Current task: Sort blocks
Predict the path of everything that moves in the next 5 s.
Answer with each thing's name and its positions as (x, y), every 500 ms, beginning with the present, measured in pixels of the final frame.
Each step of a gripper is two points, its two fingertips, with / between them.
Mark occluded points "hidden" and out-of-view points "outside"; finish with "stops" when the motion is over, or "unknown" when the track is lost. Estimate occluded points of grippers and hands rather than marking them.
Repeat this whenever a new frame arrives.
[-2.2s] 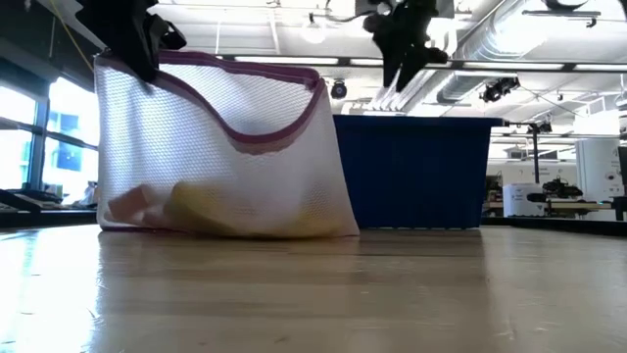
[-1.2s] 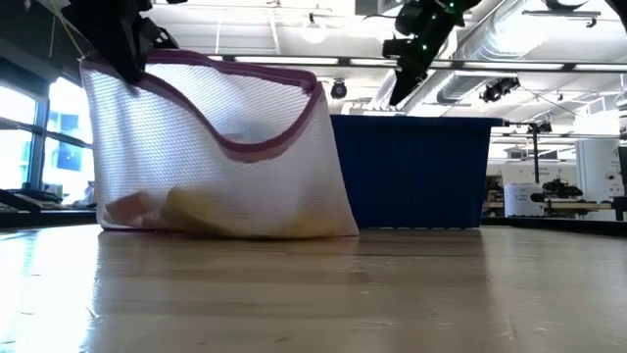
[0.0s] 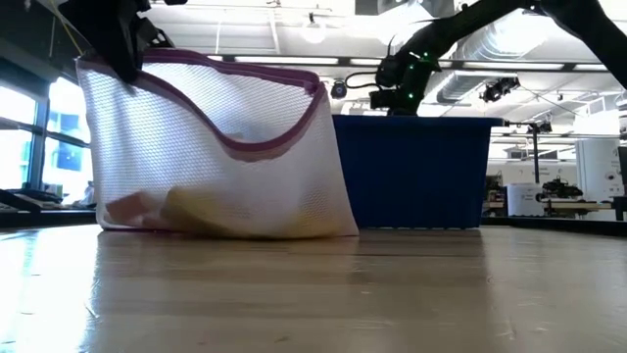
white mesh zipper bag: (215, 148) (215, 148) (215, 148) (215, 148) (216, 150) (214, 154) (211, 160) (211, 160) (211, 161) (214, 168) (216, 173)
gray slotted divider panel: hidden (338, 120) (343, 76) (344, 29) (377, 5) (341, 8) (411, 26) (379, 68) (328, 129) (324, 176) (322, 241)
robot's left gripper: (137, 78)/(137, 78) (136, 77)/(136, 77) (136, 77)/(136, 77) (137, 78)/(137, 78) (145, 81)/(145, 81) (151, 84)/(151, 84) (148, 83)/(148, 83) (148, 83)/(148, 83) (152, 85)/(152, 85) (160, 99)/(160, 99) (172, 110)/(172, 110)
robot's right gripper: (384, 163)/(384, 163) (384, 121)/(384, 121) (388, 75)/(388, 75) (385, 25)/(385, 25) outside outside outside outside (557, 75)/(557, 75) (524, 122)/(522, 123) (521, 125)/(503, 136)

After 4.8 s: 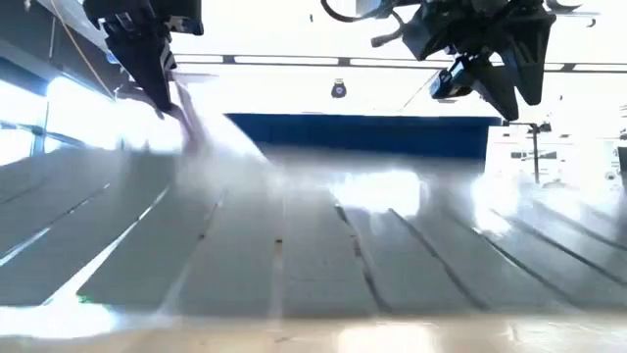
gray slotted divider panel: (318, 216) (327, 279) (328, 292) (328, 292) (328, 292) (328, 292) (329, 293) (329, 292) (326, 287) (323, 282) (321, 278)
robot's right gripper: (528, 123)/(514, 134) (481, 93)/(466, 108) (463, 112)/(437, 129) (333, 59)/(304, 76) (196, 13)/(183, 33) outside outside outside outside outside outside

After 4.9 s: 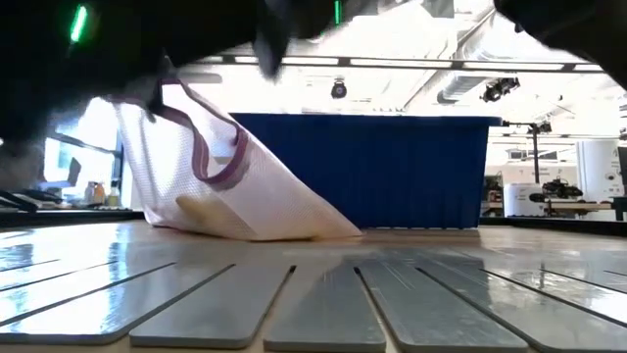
white mesh zipper bag: (217, 175) (233, 166) (247, 161) (246, 182) (245, 206) (245, 206) (242, 200) (224, 180) (208, 167) stops
pile of red and yellow blocks: (233, 218) (240, 213) (246, 213) (251, 219) (257, 221) (257, 221) (253, 220) (236, 218) (231, 215) stops
robot's left gripper: (162, 112)/(162, 112) (171, 110)/(171, 110) (218, 83)/(218, 83) (192, 32)/(192, 32) (198, 54)/(198, 54) (226, 85)/(224, 77) (178, 68)/(166, 54) (173, 39)/(165, 27) (211, 67)/(216, 57) (246, 120)/(260, 114) (207, 141)/(208, 141)
robot's right gripper: outside outside outside (285, 88)/(301, 100) (353, 115)/(349, 117) (390, 152)/(386, 145) (374, 214)/(375, 197) (299, 161)/(300, 161) (278, 130)/(278, 130) (290, 134)/(290, 134) (288, 127)/(288, 127)

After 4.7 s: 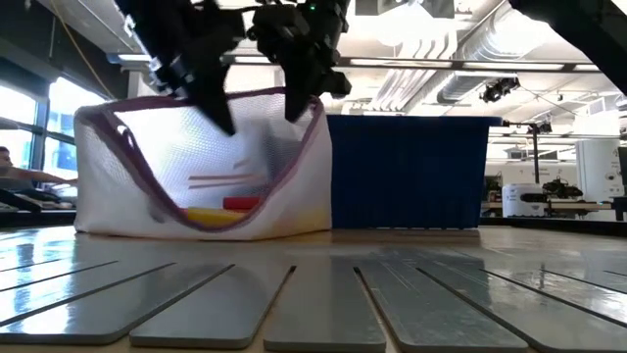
pile of red and yellow blocks: (237, 214) (228, 215) (219, 217) (211, 218) (212, 218) (211, 218) (208, 218) stops
robot's left gripper: (228, 130)/(238, 129) (216, 131)/(217, 131) (219, 124)/(219, 124) (212, 134)/(212, 134) (212, 136)/(212, 136) (207, 141)/(207, 141) (196, 146)/(196, 146) stops
robot's right gripper: (291, 133)/(291, 133) (289, 122)/(290, 123) (316, 61)/(321, 66) (366, 85)/(372, 87) (393, 97)/(399, 99) (401, 147)/(408, 150) (391, 184)/(398, 185) (367, 200)/(383, 204) (364, 204)/(381, 206) (369, 217)/(383, 217) (373, 218)/(381, 218)

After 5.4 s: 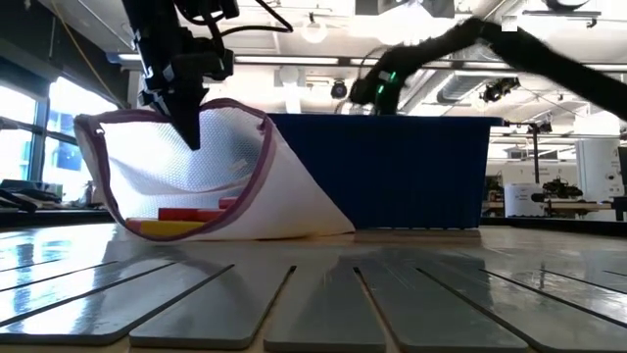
purple block: hidden (353, 38) (320, 58) (266, 92) (213, 126) (215, 210) hidden hidden hidden hidden hidden
robot's left gripper: (197, 147)/(197, 147) (197, 147)/(197, 147) (200, 153)/(200, 153) (198, 158)/(198, 158) (187, 158)/(187, 158) (183, 156)/(183, 156) (189, 137)/(189, 137) (221, 131)/(221, 131) (228, 129)/(228, 129) (235, 127)/(235, 127) (211, 135)/(211, 135)
robot's right gripper: (367, 185)/(375, 186) (356, 92)/(361, 95) outside/(321, 8) outside (182, 139)/(184, 130) (251, 181)/(251, 172) (305, 167)/(304, 157) (312, 77)/(305, 80) outside/(378, 3) (406, 104)/(413, 105) (399, 178)/(403, 177)

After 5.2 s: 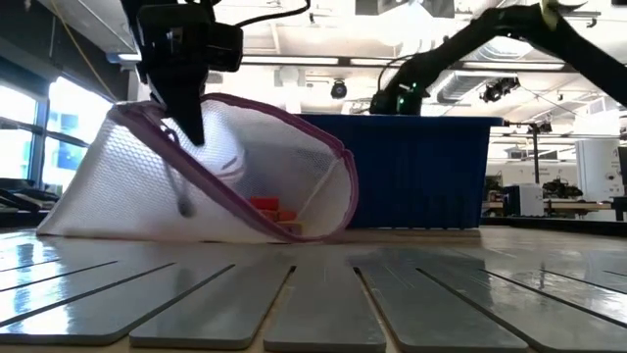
white mesh zipper bag: (204, 175) (204, 176) (204, 176) (204, 176) (204, 176) (204, 176) (204, 176) (209, 175) (223, 175) (237, 175) (247, 175)
robot's left gripper: (202, 140)/(202, 140) (200, 148)/(200, 148) (200, 148)/(200, 148) (198, 147)/(198, 147) (198, 147)/(198, 147) (198, 147)/(198, 147) (199, 147)/(199, 147) (214, 145)/(214, 145) (233, 139)/(233, 139) (246, 131)/(246, 131) (259, 117)/(259, 117)
robot's right gripper: (397, 192)/(401, 191) (407, 213)/(410, 210) (381, 204)/(384, 202) (385, 203)/(389, 201) (383, 209)/(387, 207) (394, 216)/(398, 213) (399, 216)/(402, 214) (388, 175)/(390, 175) (360, 52)/(359, 54) outside outside

